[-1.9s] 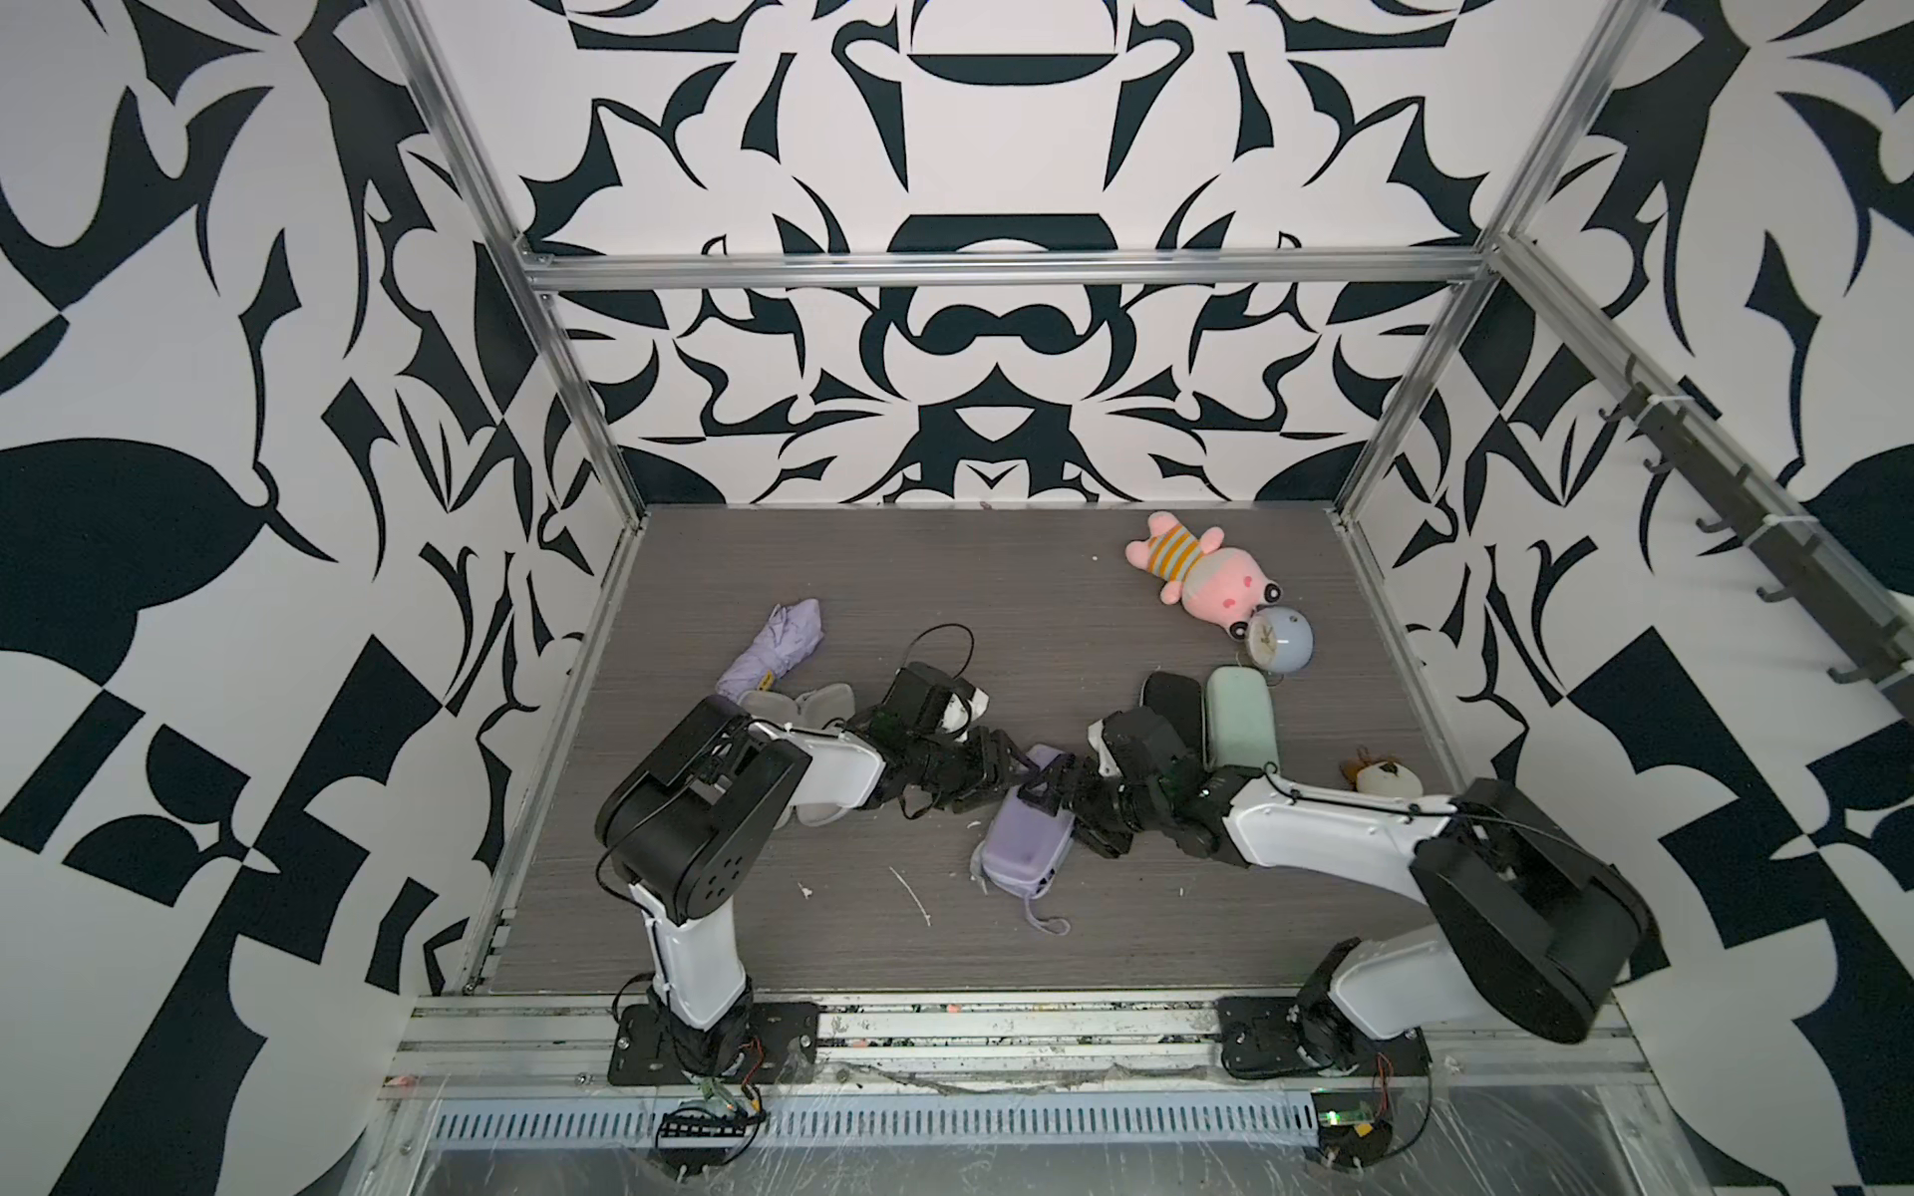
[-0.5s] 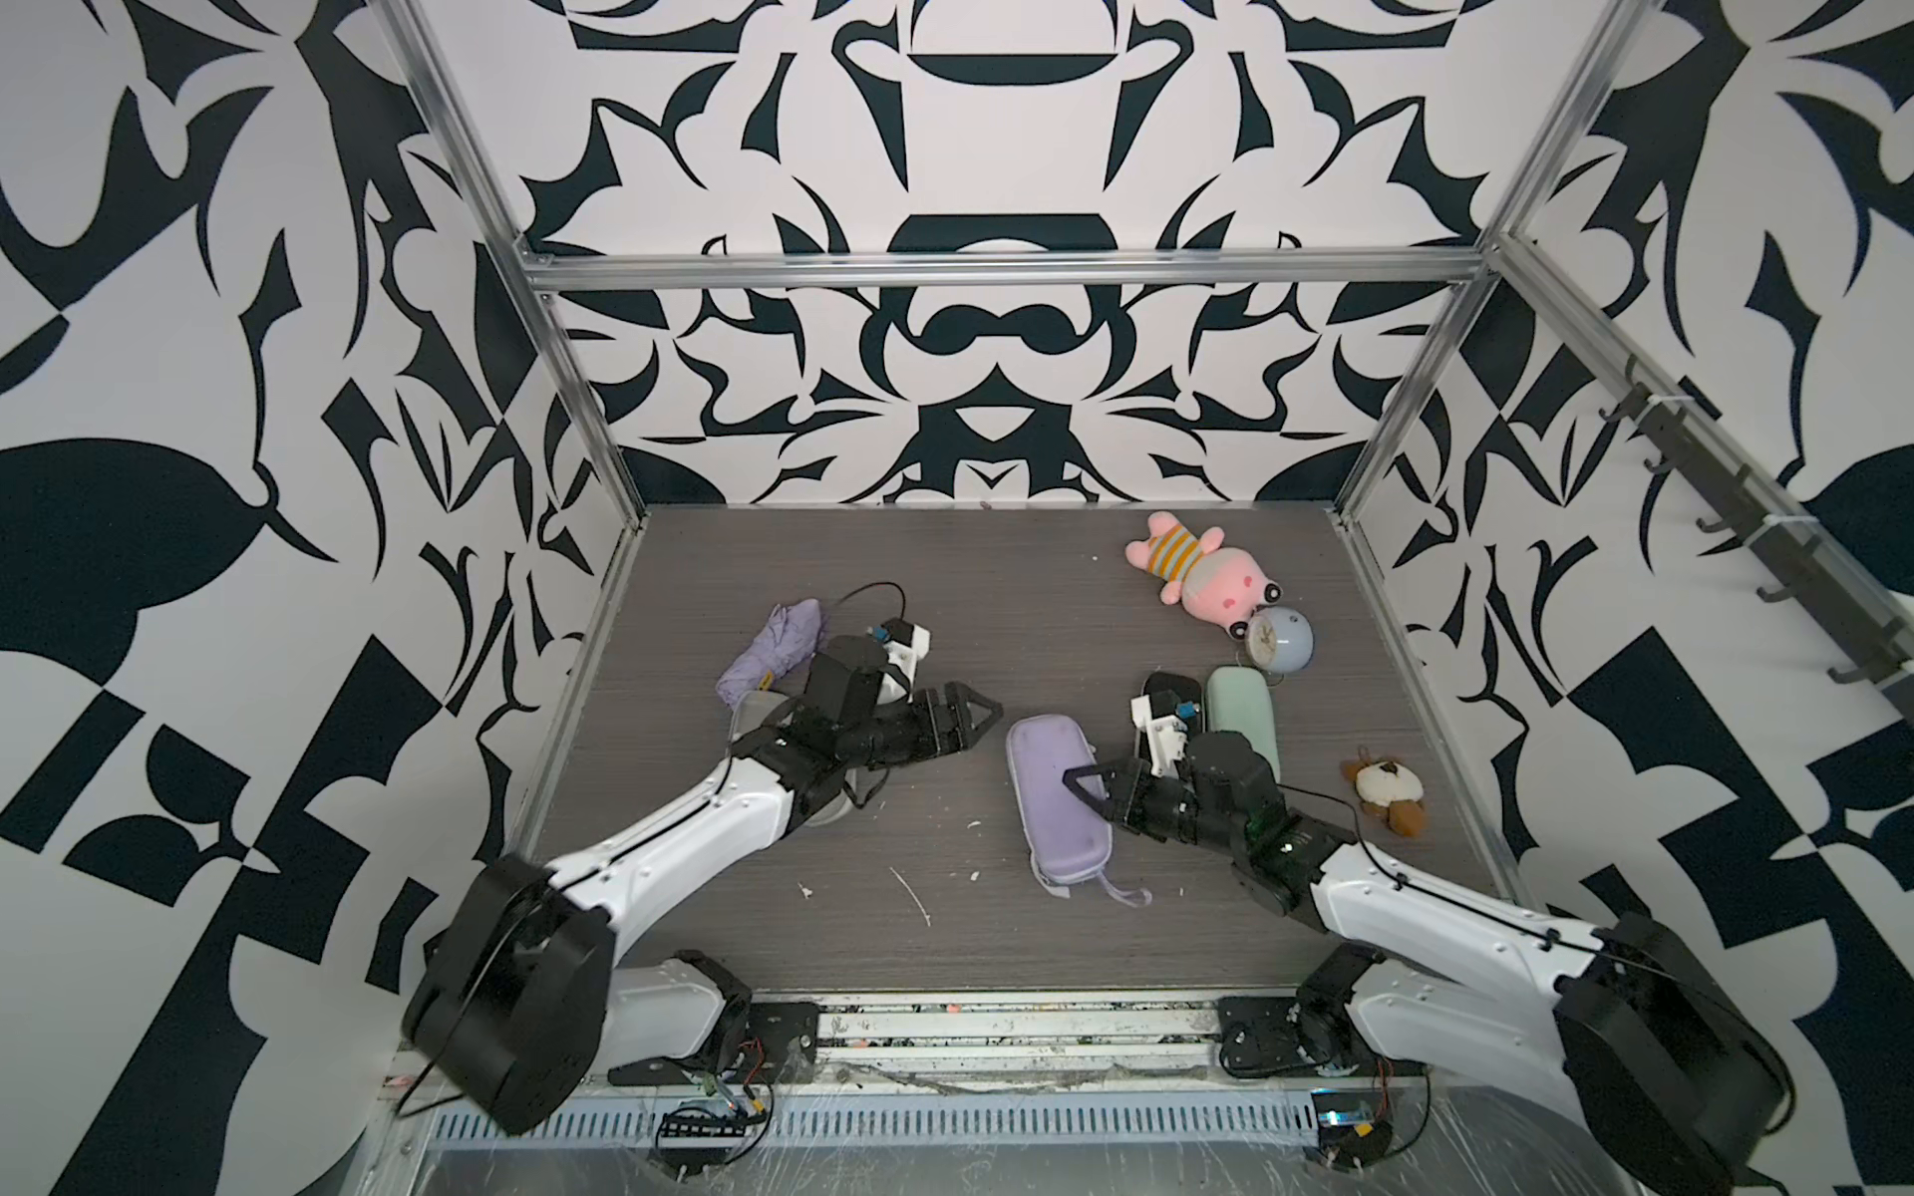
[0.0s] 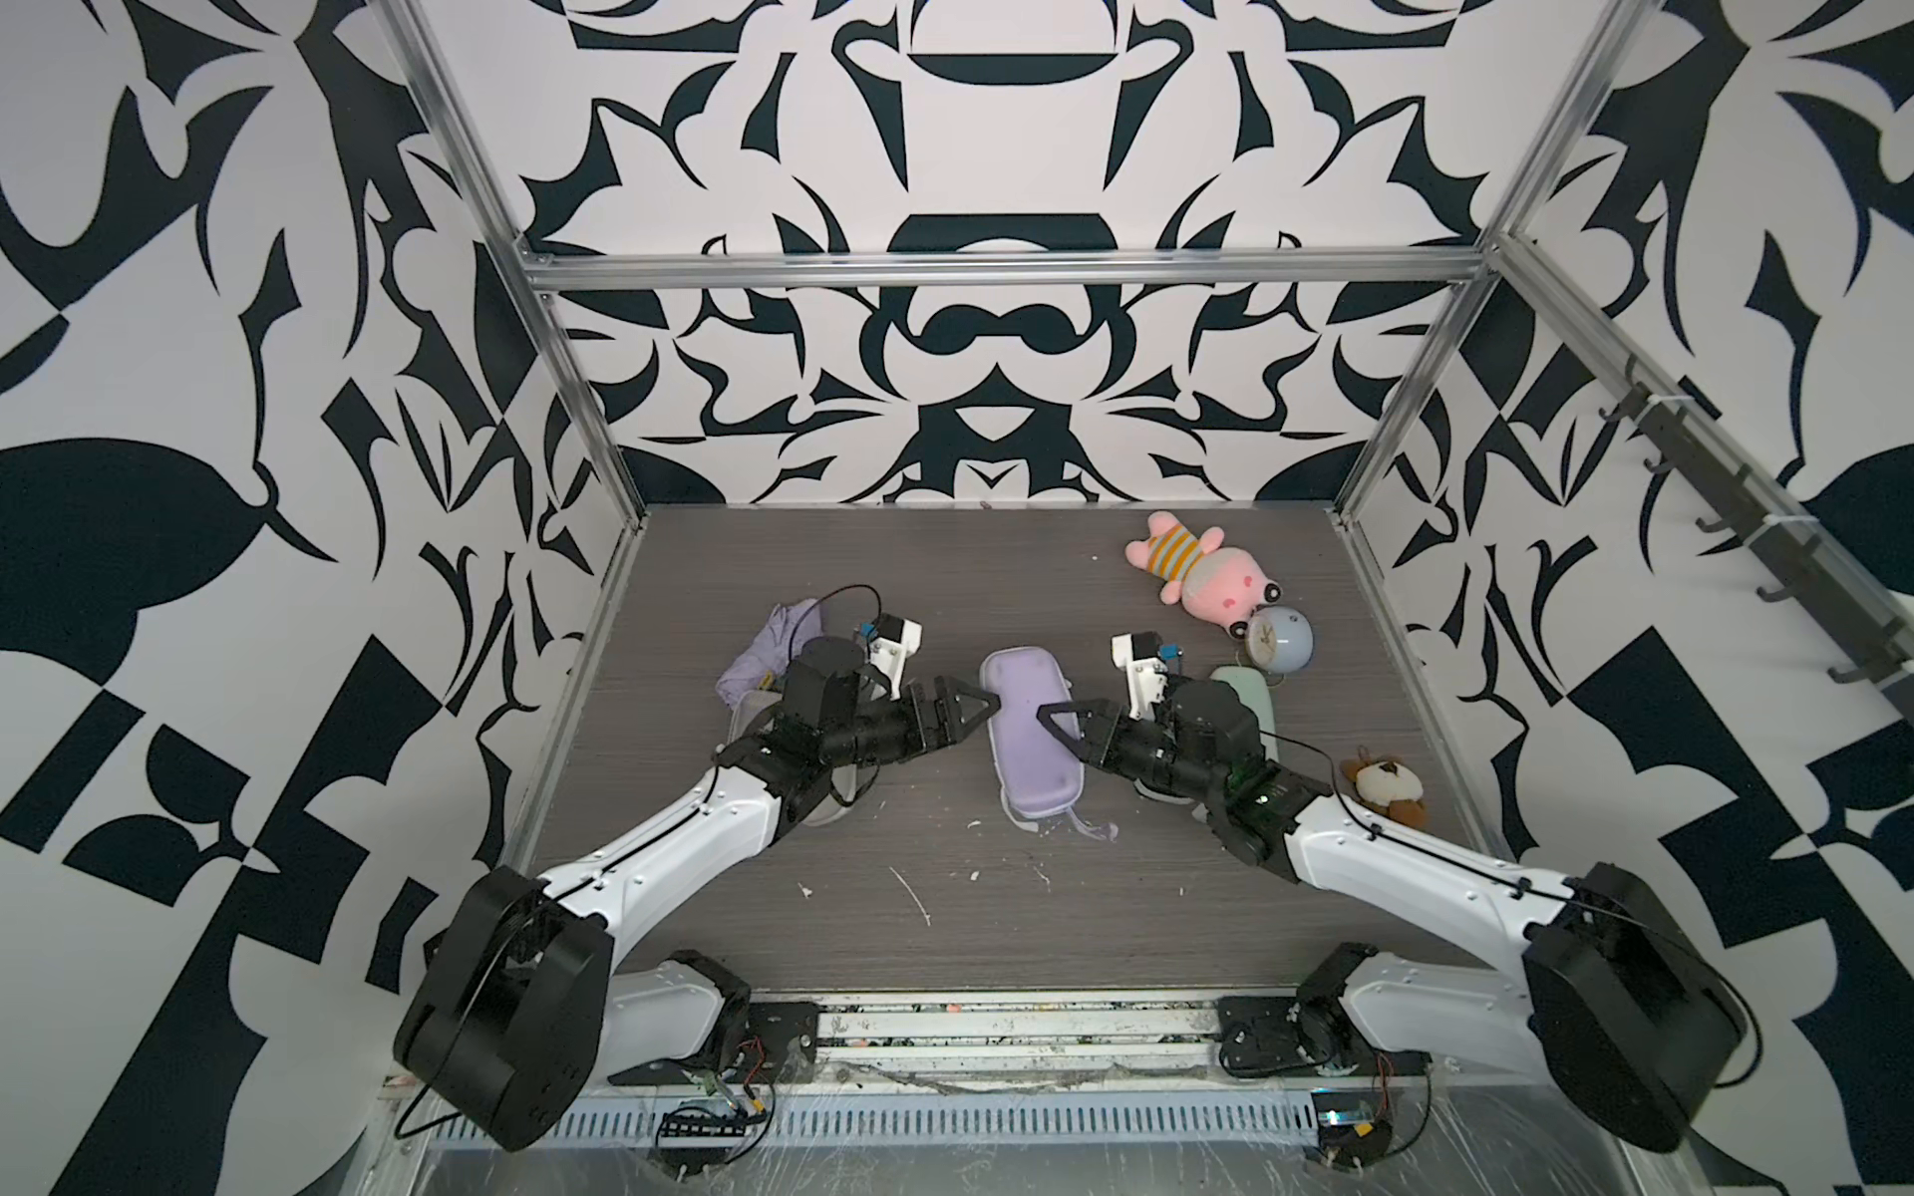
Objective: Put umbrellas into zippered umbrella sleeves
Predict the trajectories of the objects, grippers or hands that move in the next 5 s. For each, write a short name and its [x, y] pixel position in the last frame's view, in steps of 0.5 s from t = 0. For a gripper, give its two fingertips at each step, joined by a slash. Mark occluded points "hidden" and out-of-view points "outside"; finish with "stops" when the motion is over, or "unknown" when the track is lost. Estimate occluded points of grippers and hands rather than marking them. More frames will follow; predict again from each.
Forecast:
purple zippered umbrella sleeve: [1032, 733] [1011, 718] [1005, 719] [1007, 739] [998, 737] [977, 730] [959, 716] [963, 728] [999, 761] [1000, 778] [1007, 780]
robot's left gripper: [959, 720]/[999, 703] [1011, 700]/[1016, 697] [1015, 703]/[1021, 707] [1020, 720]/[1025, 725] [1018, 720]/[1024, 724] [992, 719]/[999, 718] [968, 695]/[976, 689] [957, 695]/[967, 686] [965, 753]/[991, 725] [898, 692]/[952, 670] [953, 732]/[990, 716]
robot's right gripper: [1041, 717]/[1044, 718] [1020, 704]/[1029, 709] [1080, 723]/[1101, 705] [1057, 708]/[1080, 684] [1052, 706]/[1056, 700] [1020, 742]/[1020, 741] [976, 805]/[976, 805] [991, 789]/[991, 788] [1072, 774]/[1101, 782] [1047, 804]/[1086, 835] [1023, 808]/[1052, 840]

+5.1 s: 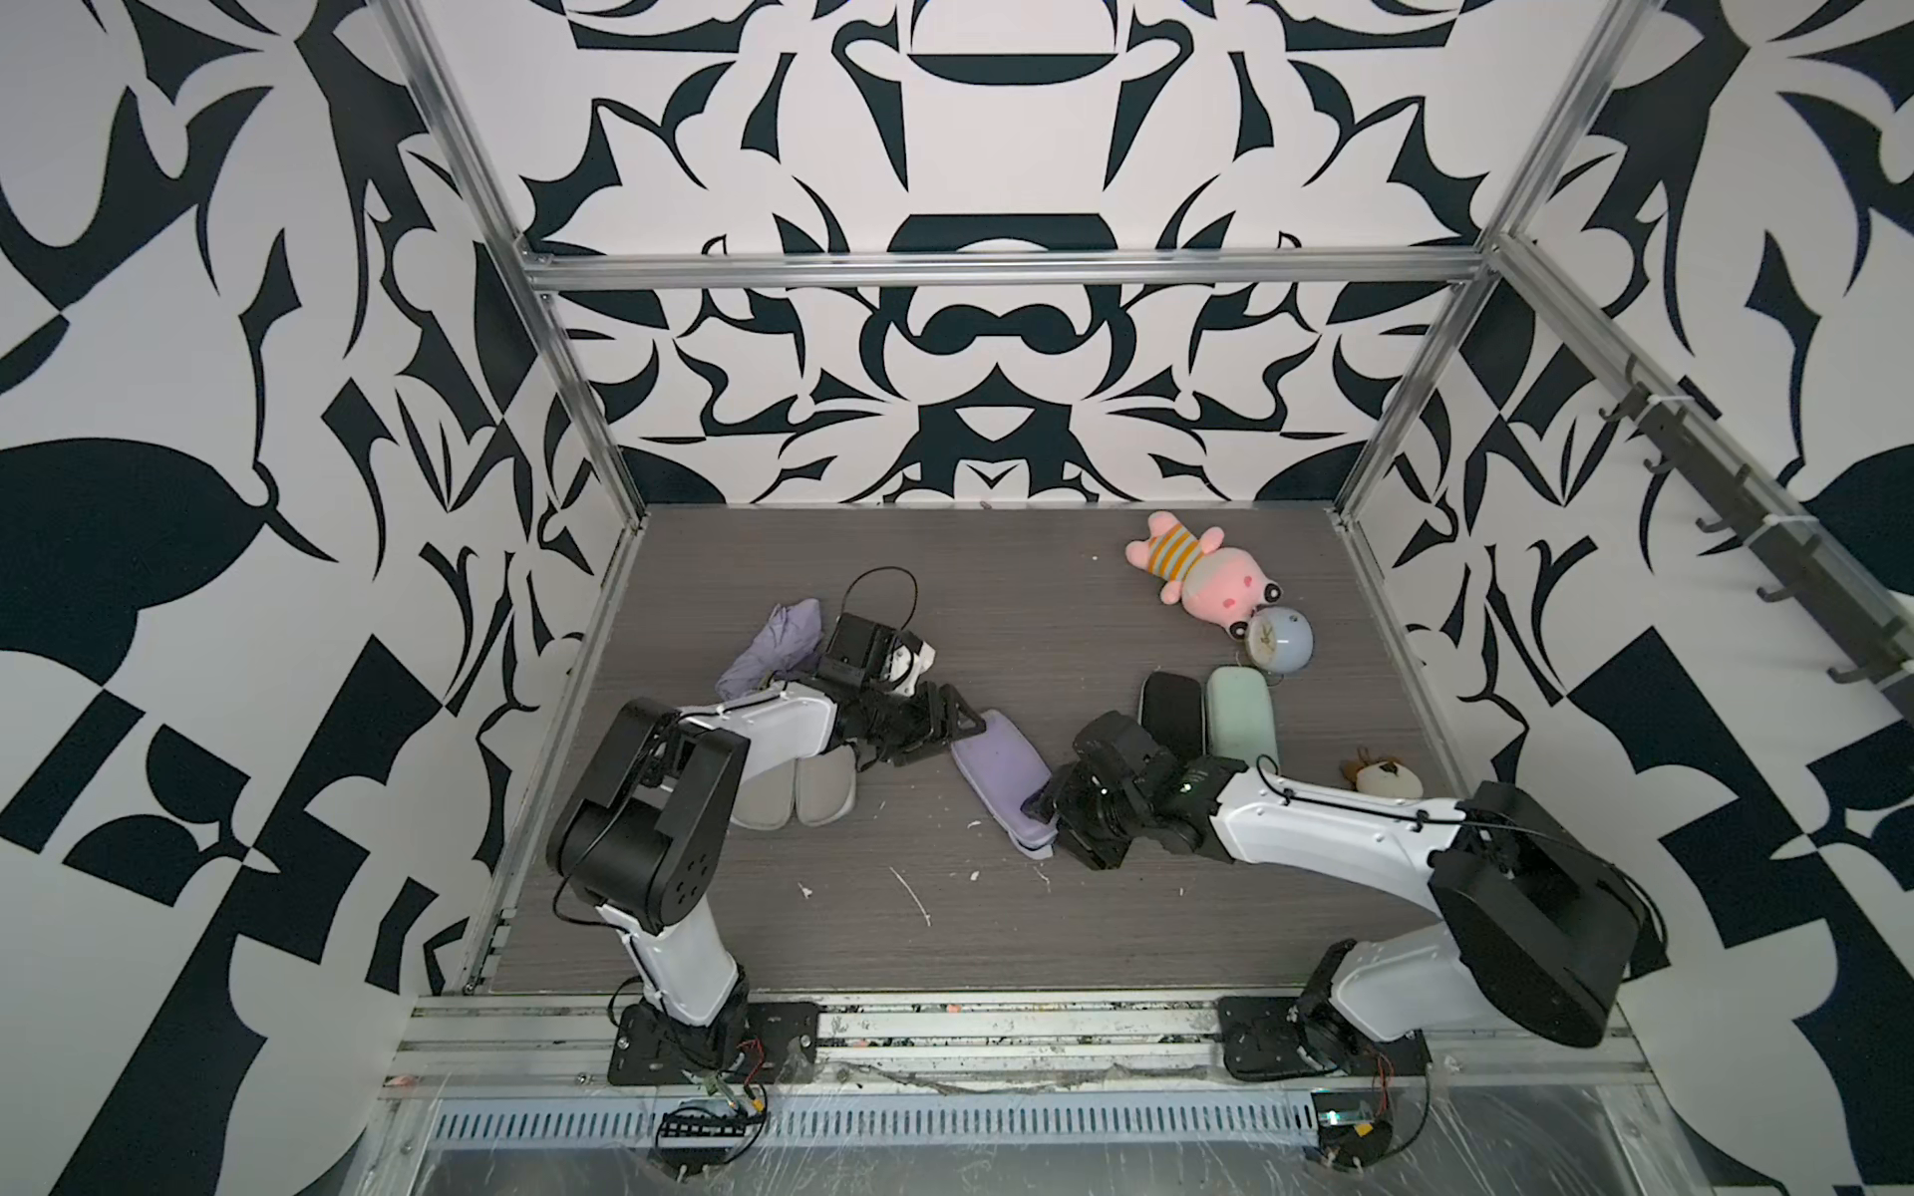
purple zippered umbrella sleeve: [1008, 780] [999, 770] [990, 760] [981, 750] [984, 752] [987, 753] [987, 755] [974, 762] [960, 768] [966, 768] [963, 739]
robot's left gripper: [953, 747]/[986, 730] [993, 794]/[1016, 782] [977, 770]/[1009, 749] [911, 723]/[954, 705] [922, 725]/[958, 707] [933, 725]/[967, 707] [943, 707]/[971, 691] [1004, 720]/[1028, 702] [924, 753]/[959, 732] [941, 788]/[973, 762] [943, 735]/[961, 701]
robot's right gripper: [1022, 809]/[1048, 839] [1022, 780]/[1032, 788] [1025, 780]/[1026, 781] [1073, 772]/[1106, 811] [1059, 745]/[1084, 776] [1037, 758]/[1055, 777] [1013, 751]/[1031, 774] [970, 772]/[984, 794] [1002, 732]/[1023, 760] [982, 741]/[983, 743] [978, 709]/[979, 710]

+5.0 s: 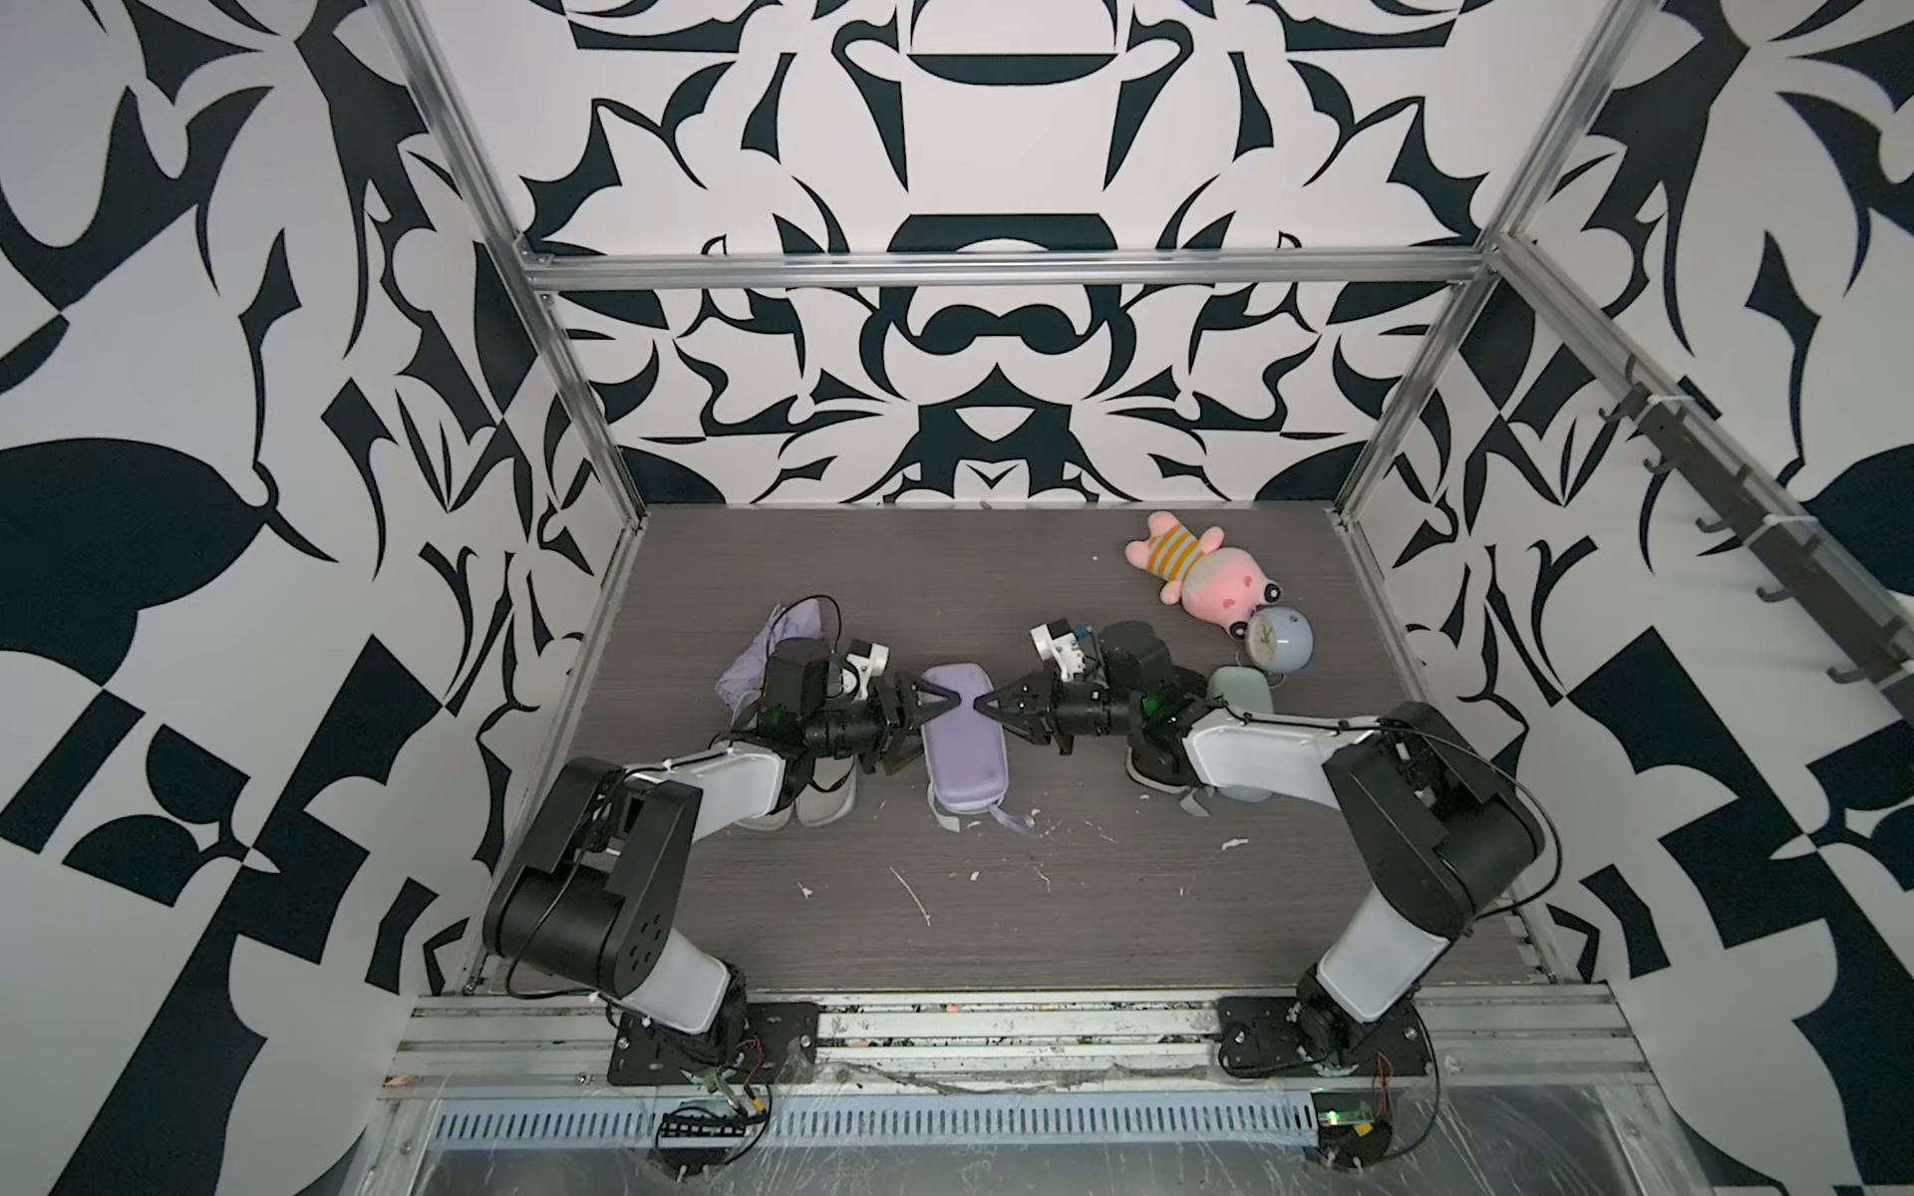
purple zippered umbrella sleeve: [963, 739] [950, 697] [936, 655] [960, 664] [954, 667] [969, 672] [977, 679] [982, 683] [985, 671] stops
robot's left gripper: [943, 735]/[961, 701] [938, 658]/[937, 640] [929, 637]/[927, 620] [950, 639]/[949, 623] [946, 643]/[945, 628] [960, 647]/[961, 633] [968, 657]/[969, 643] [976, 668]/[977, 653] [976, 660]/[976, 644] [991, 647]/[991, 630] [998, 645]/[998, 628]
robot's right gripper: [978, 709]/[979, 710] [1031, 682]/[1043, 697] [1034, 723]/[1055, 734] [1029, 696]/[1032, 703] [1044, 708]/[1056, 743] [1041, 701]/[1041, 716] [1042, 705]/[1043, 706] [1046, 720]/[1046, 721] [1029, 708]/[1032, 711] [1031, 691]/[1045, 705] [1032, 692]/[1066, 711]

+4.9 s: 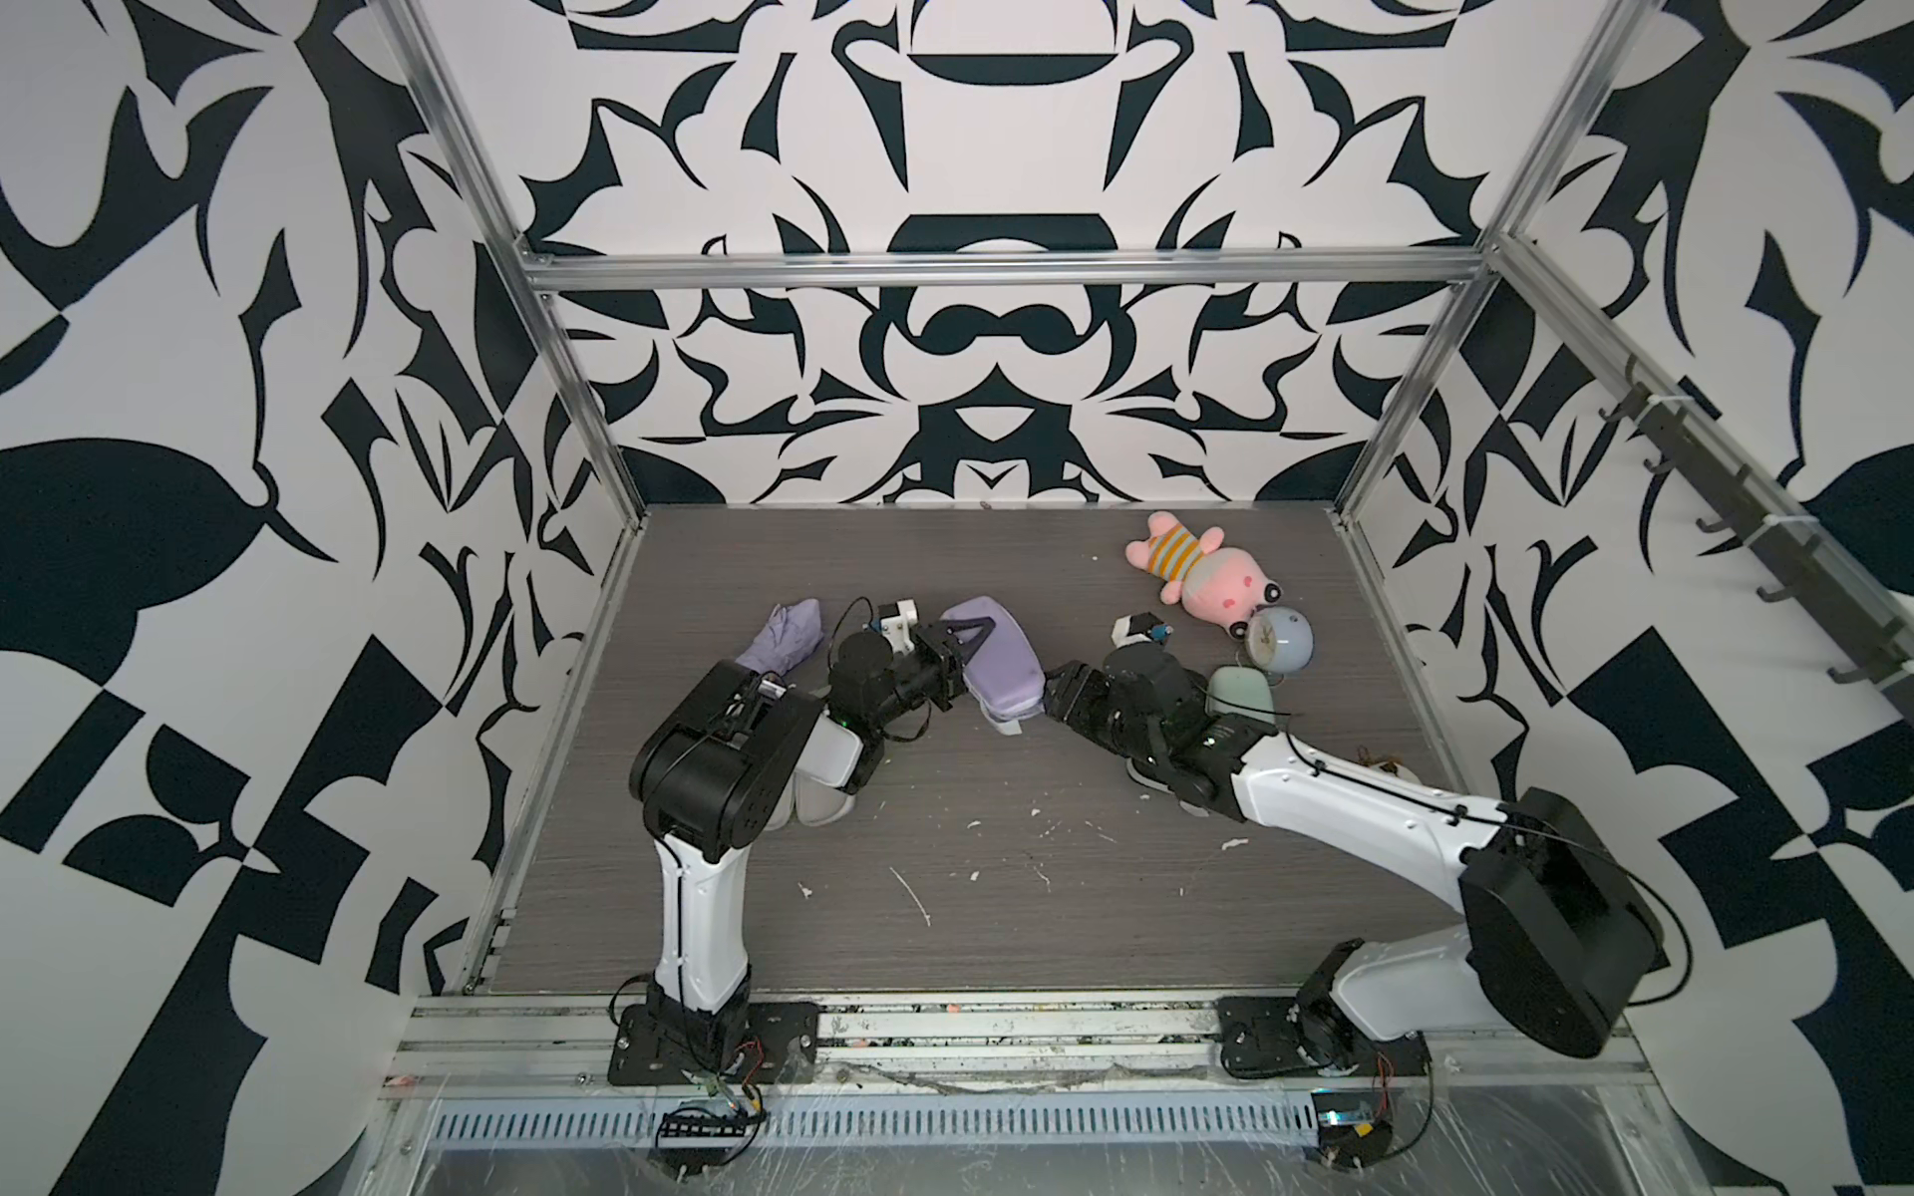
robot's left gripper: [998, 641]/[998, 624] [999, 646]/[999, 635] [1001, 636]/[1007, 632] [1005, 645]/[1012, 640] [1010, 648]/[1017, 642] [1014, 648]/[1021, 643] [1017, 654]/[1026, 650] [994, 650]/[1004, 641] [979, 663]/[989, 653] [980, 639]/[988, 629] [982, 661]/[994, 651]
robot's right gripper: [1034, 683]/[1066, 704] [1089, 702]/[1105, 698] [1019, 762]/[1038, 729] [1008, 744]/[1022, 720] [1008, 745]/[1018, 728] [1010, 743]/[1022, 723] [1013, 738]/[1013, 737] [981, 777]/[981, 776] [969, 782]/[969, 781] [983, 762]/[983, 762] [968, 773]/[968, 773]

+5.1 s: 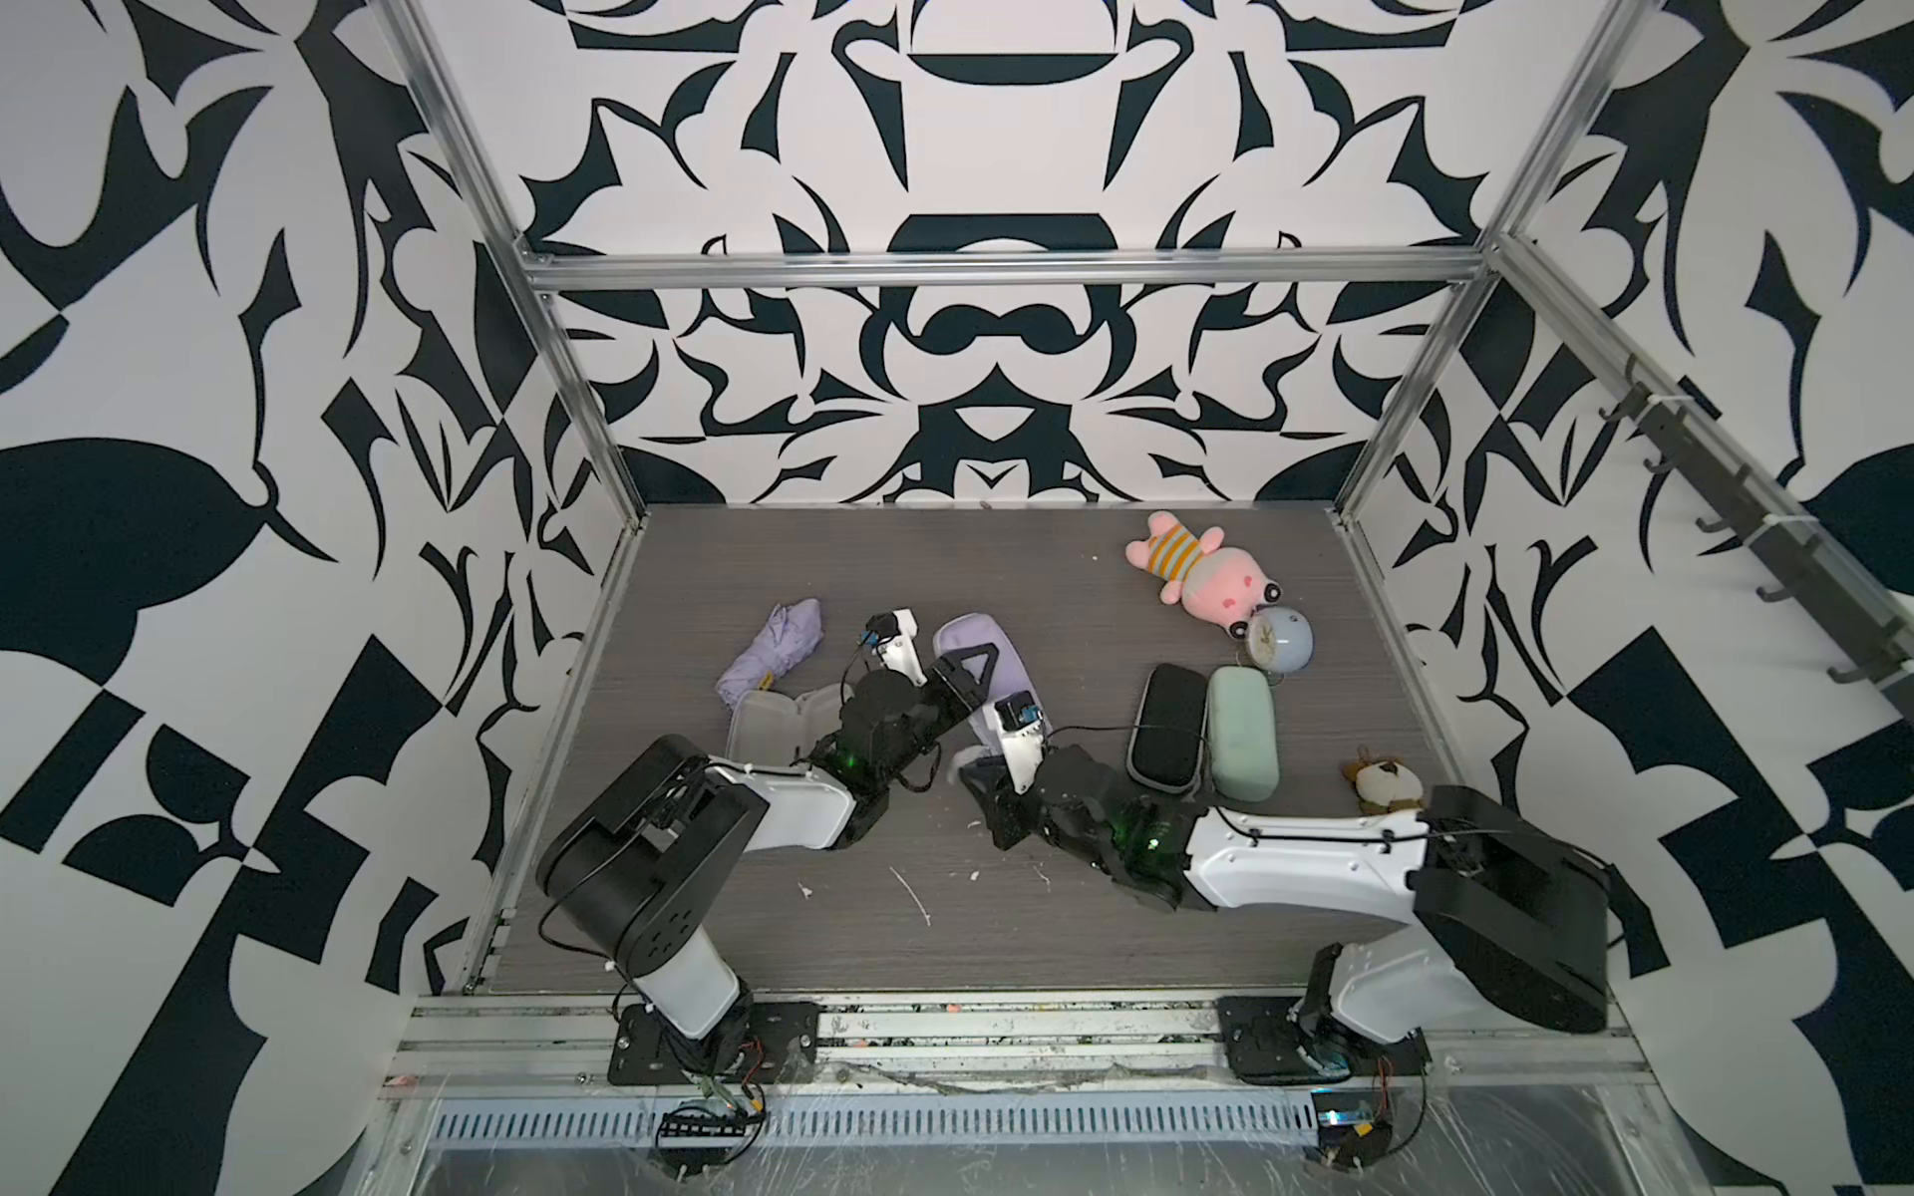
purple zippered umbrella sleeve: [993, 691] [1025, 713] [1057, 734] [1082, 747] [1094, 746] stops
purple sleeve with grey lining: [790, 756] [790, 756] [790, 756] [790, 756] [790, 756] [790, 756] [858, 750] [926, 744] [982, 739] stops
folded purple umbrella: [772, 649] [772, 649] [772, 649] [772, 649] [772, 649] [772, 649] [830, 643] [889, 638] [939, 644] [954, 697] [966, 741]
robot's left gripper: [985, 661]/[997, 652] [1049, 706]/[1061, 696] [1029, 714]/[1068, 695] [787, 655]/[860, 628] [701, 797]/[759, 753] [684, 696]/[752, 660] [735, 671]/[783, 653] [798, 642]/[809, 638] [934, 697]/[944, 693] [943, 757]/[952, 752] [951, 741]/[968, 735]
robot's right gripper: [959, 770]/[972, 763] [1076, 686]/[1104, 681] [1083, 699]/[1113, 699] [970, 752]/[997, 754] [1004, 717]/[1033, 722] [851, 737]/[895, 745] [844, 726]/[866, 732] [936, 732]/[936, 732] [1040, 713]/[1040, 714] stops

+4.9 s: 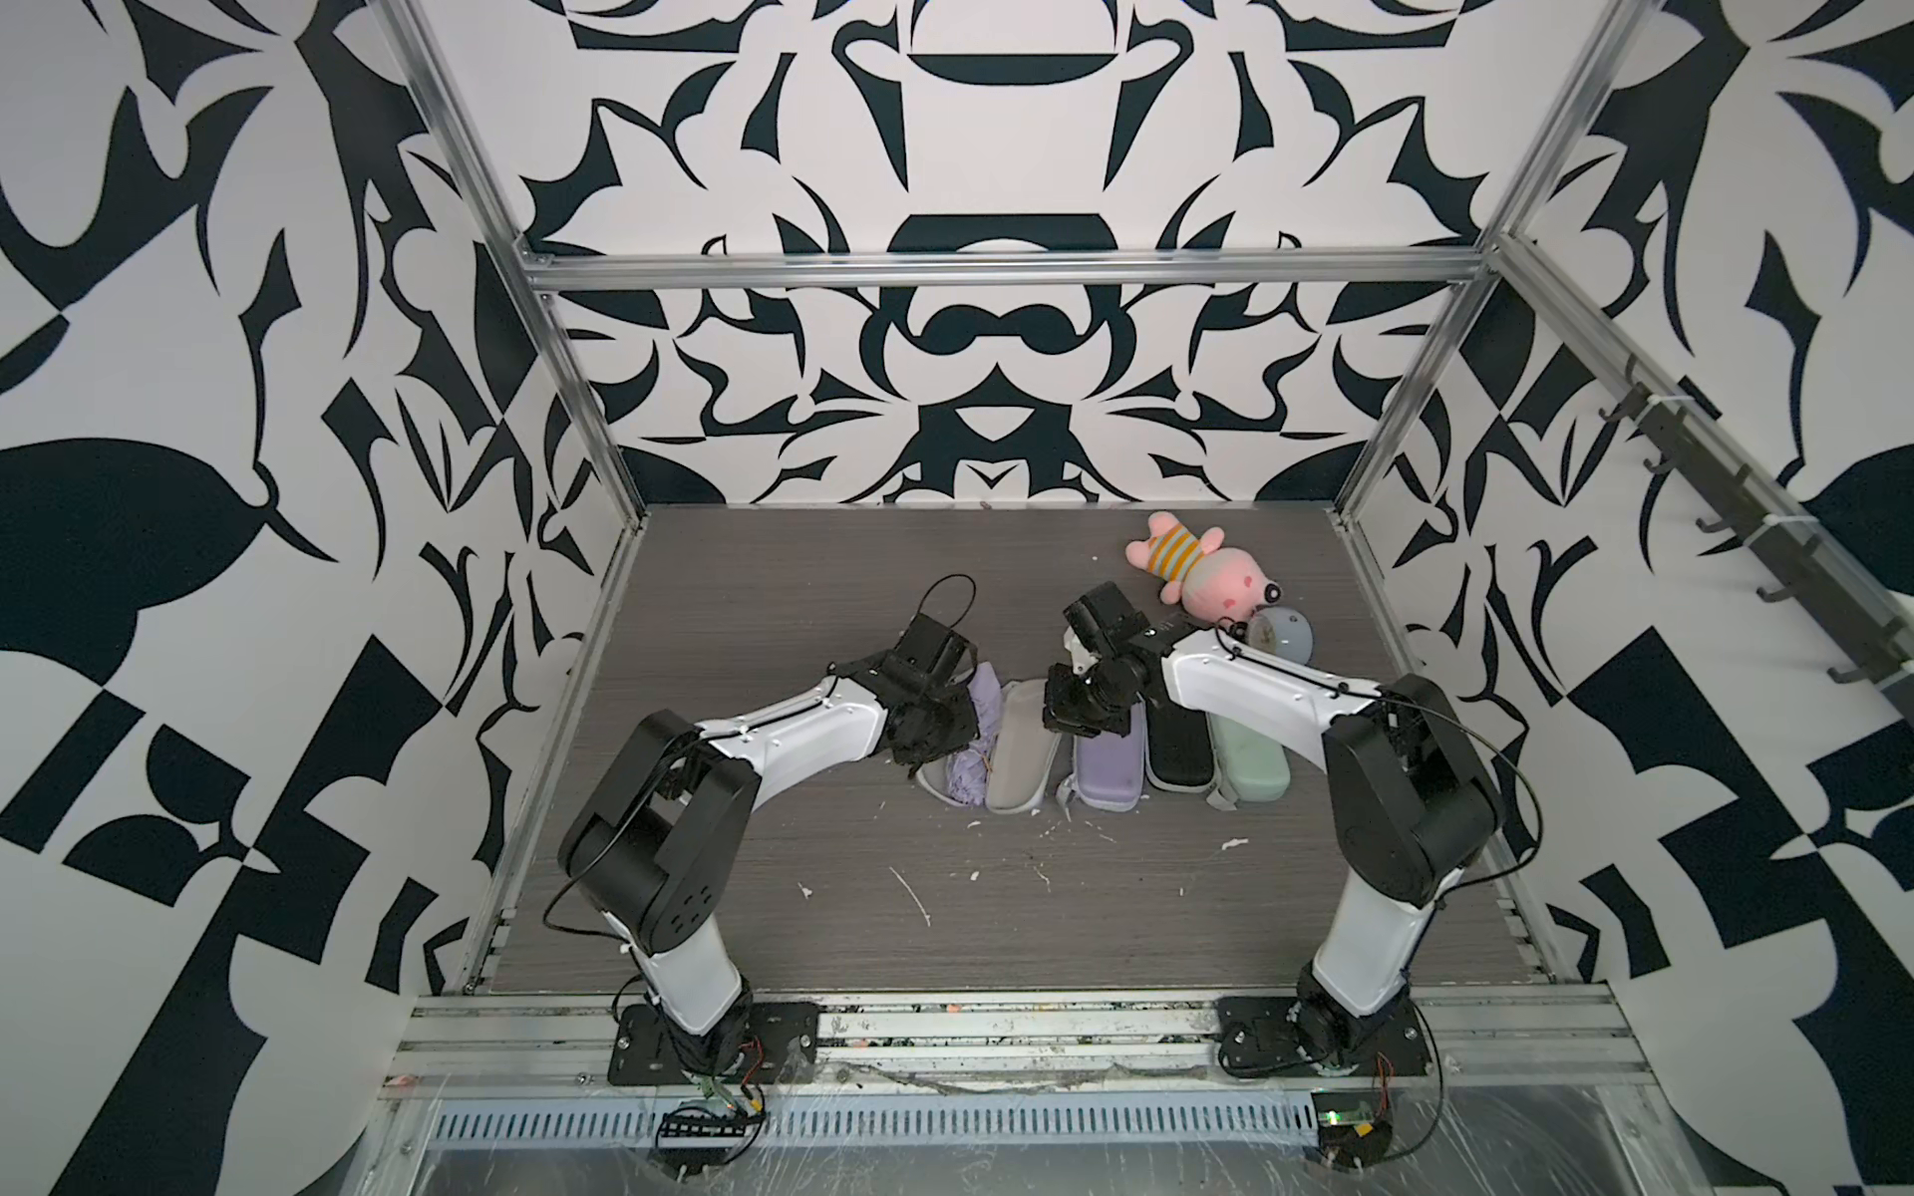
robot's left gripper: [956, 739]/[965, 735] [918, 726]/[970, 712] [938, 773]/[961, 759] [896, 774]/[921, 751] [942, 802]/[972, 784] [940, 796]/[960, 781] [958, 788]/[966, 779] [931, 766]/[952, 736] [912, 776]/[940, 745] [938, 767]/[948, 756] [951, 746]/[954, 742]
robot's right gripper: [1044, 725]/[1044, 725] [1041, 727]/[1042, 727] [978, 713]/[1003, 720] [936, 734]/[959, 745] [947, 719]/[959, 733] [993, 756]/[1020, 767] [972, 755]/[988, 764] [970, 742]/[971, 743] [972, 742]/[977, 749] [981, 762]/[1006, 785] [968, 749]/[984, 768]

